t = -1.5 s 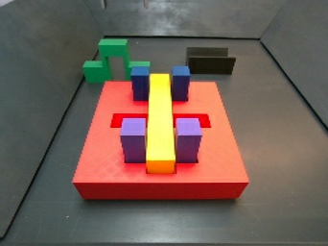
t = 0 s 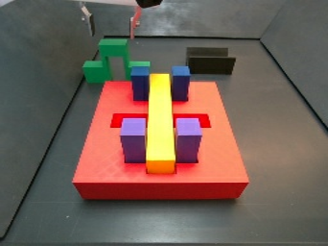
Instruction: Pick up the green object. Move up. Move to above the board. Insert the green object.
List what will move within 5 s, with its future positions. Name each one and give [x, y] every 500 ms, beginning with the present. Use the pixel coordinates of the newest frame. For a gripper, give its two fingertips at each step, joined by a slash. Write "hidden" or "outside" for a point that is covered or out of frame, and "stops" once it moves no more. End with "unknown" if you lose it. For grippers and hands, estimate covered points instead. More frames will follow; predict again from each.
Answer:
green arch-shaped block: [116, 62] [116, 62] [116, 62] [116, 62] [114, 60] [113, 59] [112, 58] [110, 50] [104, 23] [98, 1] hidden
gripper: [131, 37]/[94, 34] [130, 40]/[94, 37] [130, 46]/[94, 43] [131, 52]/[96, 50] [121, 52]/[105, 51] [118, 51]/[102, 50] [120, 48]/[104, 47] [118, 47]/[102, 46] [113, 1]/outside outside outside

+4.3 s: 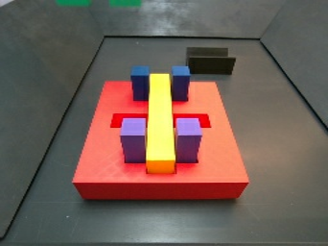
green arch-shaped block: [98, 1] hidden [174, 1] [160, 8] [155, 31] [158, 64] [159, 85] [165, 89] [165, 94] [165, 98] [165, 98]
gripper: outside outside outside outside [168, 10]/[135, 9] [168, 57]/[139, 57] [172, 68]/[145, 68] [177, 73]/[151, 73] [178, 78]/[152, 78] [178, 82]/[152, 82] [178, 82]/[152, 82]

